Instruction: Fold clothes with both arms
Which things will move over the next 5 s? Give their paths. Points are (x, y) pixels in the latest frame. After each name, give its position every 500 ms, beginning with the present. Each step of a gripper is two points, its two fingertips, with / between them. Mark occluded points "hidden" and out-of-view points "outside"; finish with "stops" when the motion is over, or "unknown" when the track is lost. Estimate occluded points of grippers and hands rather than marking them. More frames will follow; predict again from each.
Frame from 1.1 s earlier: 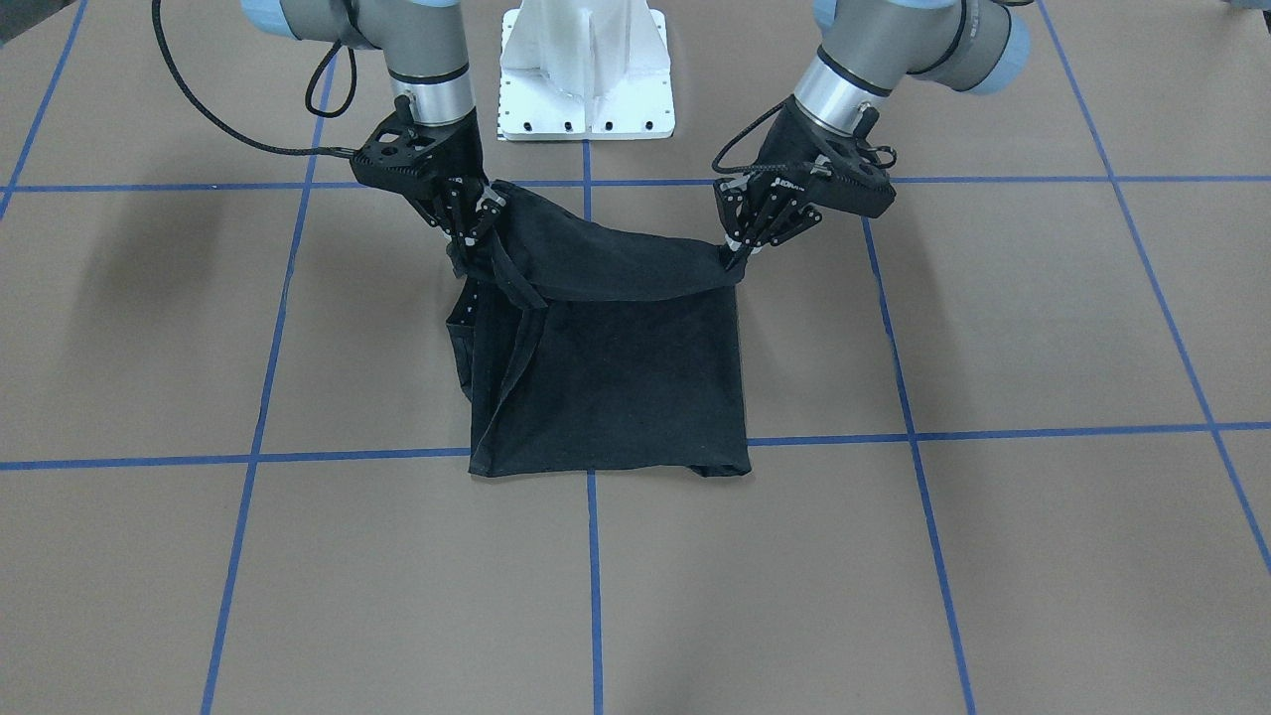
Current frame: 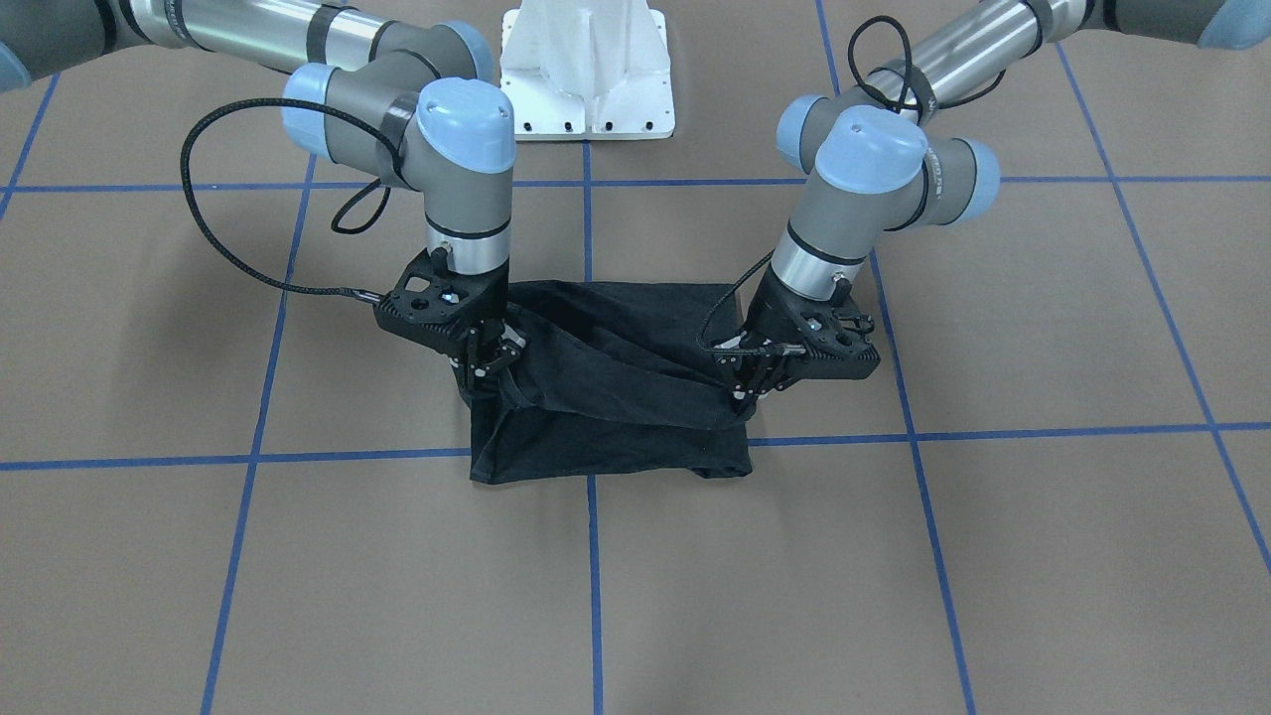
robot's left gripper: (739, 413)/(738, 413) (768, 417)/(719, 413) (806, 402)/(736, 390) (809, 401)/(739, 388) (814, 394)/(744, 381) (811, 386)/(742, 372) (812, 377)/(743, 361) (841, 376)/(768, 359) (977, 364)/(895, 338) (1174, 360)/(1084, 334) outside/(1229, 324)
robot's right gripper: (472, 385)/(467, 383) (483, 408)/(442, 394) (551, 346)/(478, 329) (583, 306)/(530, 296) (573, 329)/(571, 329) (548, 397)/(548, 397) (473, 495)/(473, 495) (445, 493)/(441, 493) (324, 428)/(254, 430) (89, 358)/outside outside

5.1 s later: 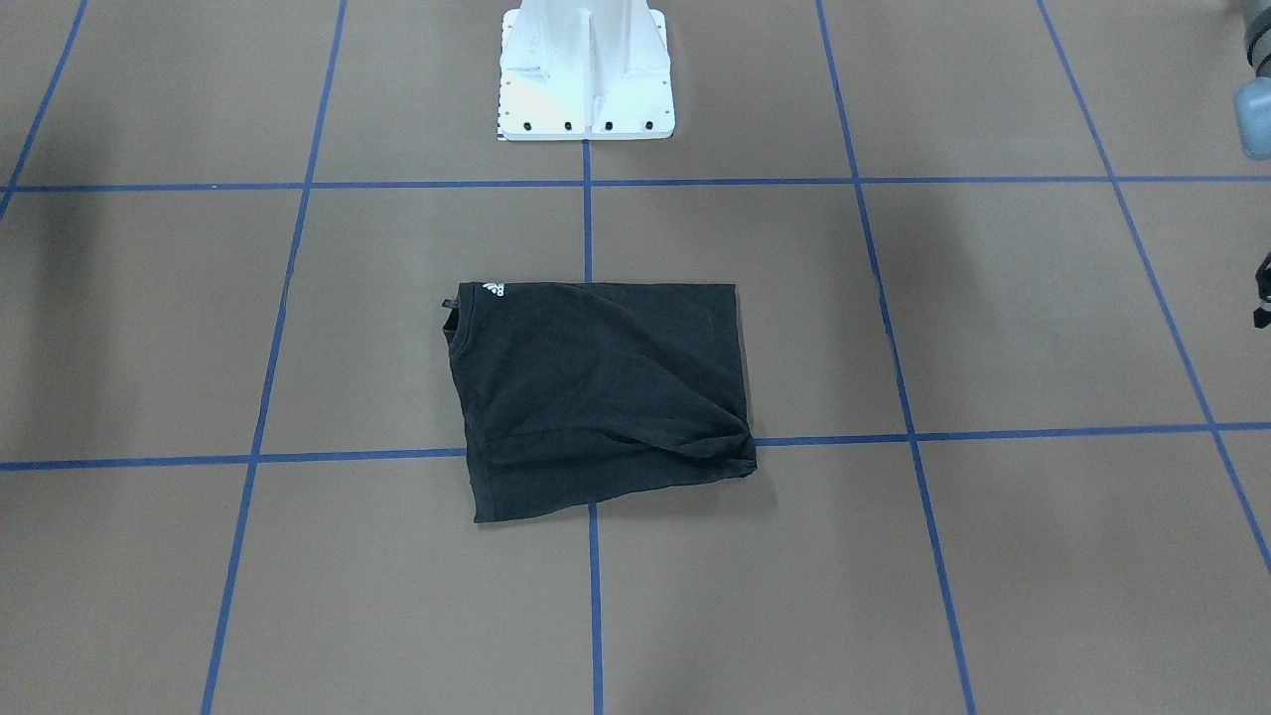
robot's left gripper: outside/(1256, 322) outside outside outside outside outside outside stops

